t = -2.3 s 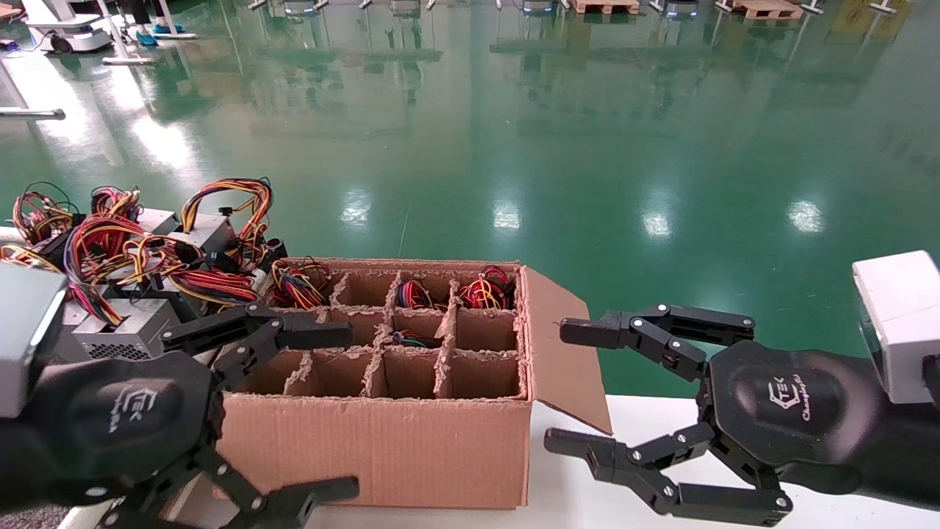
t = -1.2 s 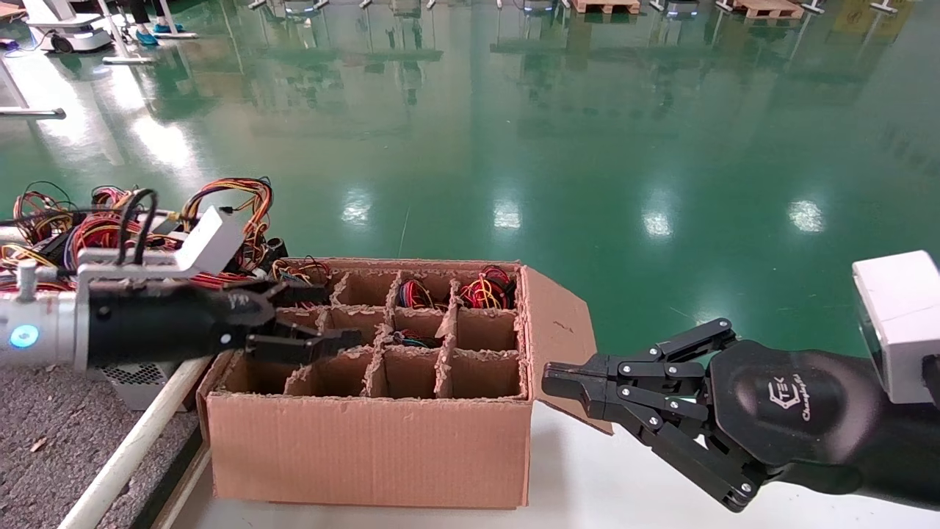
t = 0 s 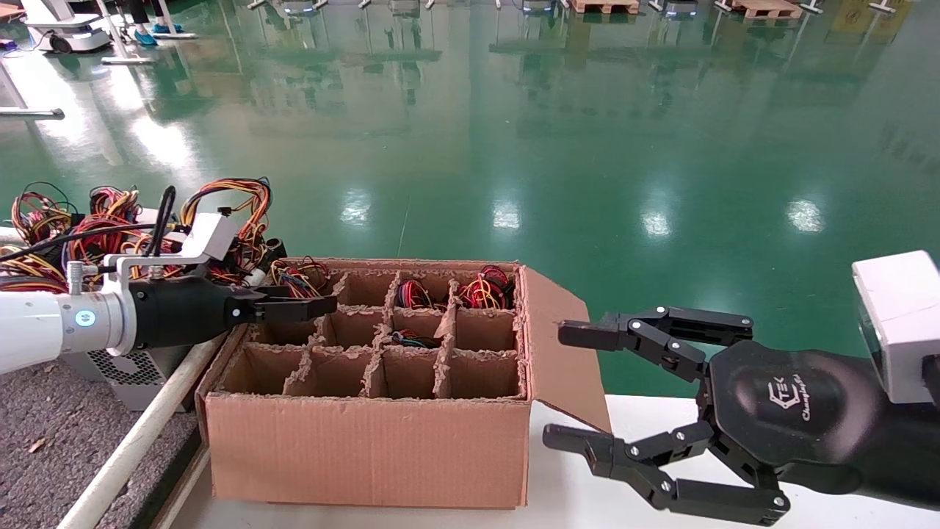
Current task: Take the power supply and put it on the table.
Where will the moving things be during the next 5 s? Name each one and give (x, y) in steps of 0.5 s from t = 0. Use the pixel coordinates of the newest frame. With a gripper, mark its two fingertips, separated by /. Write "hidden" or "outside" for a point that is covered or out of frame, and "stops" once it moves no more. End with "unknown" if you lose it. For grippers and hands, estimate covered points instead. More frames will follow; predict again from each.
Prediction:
gray power supply with colored cables: (307, 338) (307, 338) (307, 338) (307, 338) (308, 337) (309, 333) (311, 313) (311, 267) (294, 198) (232, 113) (104, 147)
left gripper: (313, 292)/(336, 304) (319, 291)/(341, 301) (324, 289)/(346, 297) (330, 286)/(349, 291) (330, 279)/(340, 283) (325, 272)/(330, 277) (326, 238)/(332, 242) (326, 173)/(332, 178) (280, 72)/(286, 78) outside outside
right gripper: (558, 332)/(543, 435) (564, 327)/(549, 444) (571, 323)/(554, 454) (576, 319)/(558, 461) stops

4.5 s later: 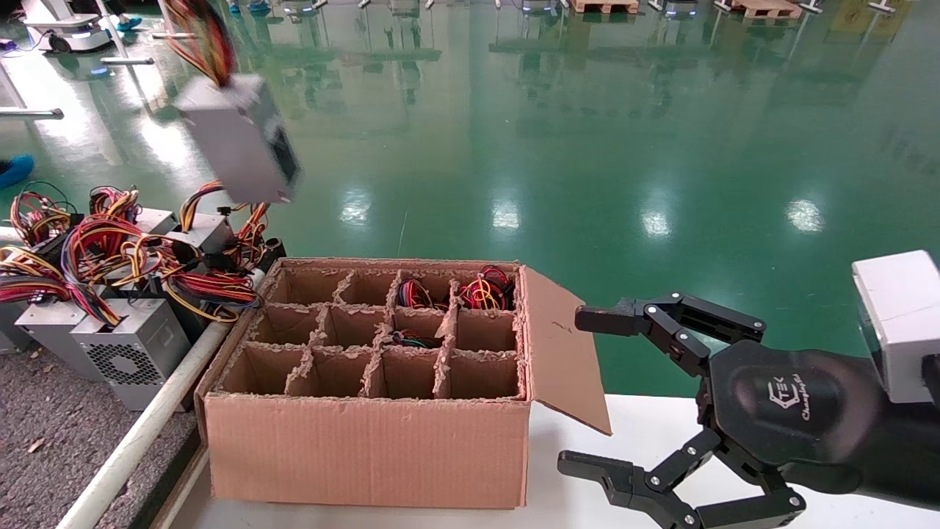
gray power supply with colored cables: (232, 113) (104, 147) (2, 173) hidden hidden (15, 388) (7, 364) (12, 349) stops

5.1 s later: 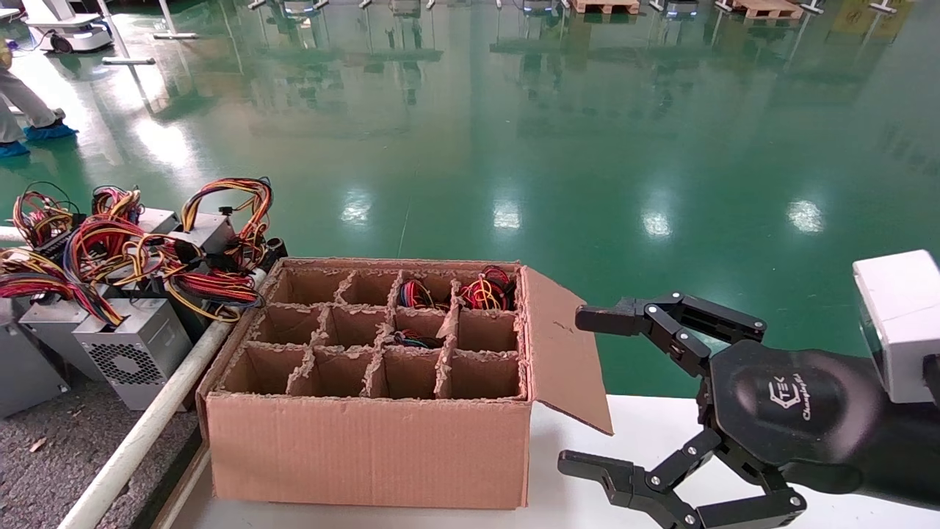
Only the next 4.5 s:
gray power supply with colored cables: (13, 350) (19, 329) (22, 320) stops
left gripper: outside outside outside outside outside outside outside (66, 26)/(122, 53) (162, 93)/(205, 146) (276, 215)/(299, 317)

